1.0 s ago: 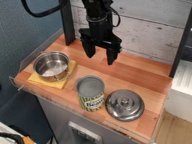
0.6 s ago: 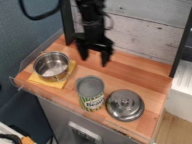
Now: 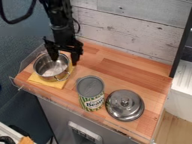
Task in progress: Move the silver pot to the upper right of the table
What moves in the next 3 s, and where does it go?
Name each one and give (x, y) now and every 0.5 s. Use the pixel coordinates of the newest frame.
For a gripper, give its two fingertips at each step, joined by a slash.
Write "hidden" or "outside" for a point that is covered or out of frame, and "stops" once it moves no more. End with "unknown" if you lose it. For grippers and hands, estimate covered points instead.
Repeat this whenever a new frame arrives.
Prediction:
silver pot: (52, 66) (52, 66) (52, 65) (69, 51) (111, 49) (129, 65) (132, 69)
black robot gripper: (55, 60)/(74, 66) (58, 67)/(75, 71) (62, 67)/(70, 70) (82, 55)/(86, 57) (124, 53)/(128, 54) (142, 72)/(146, 74) (146, 74)/(152, 77)

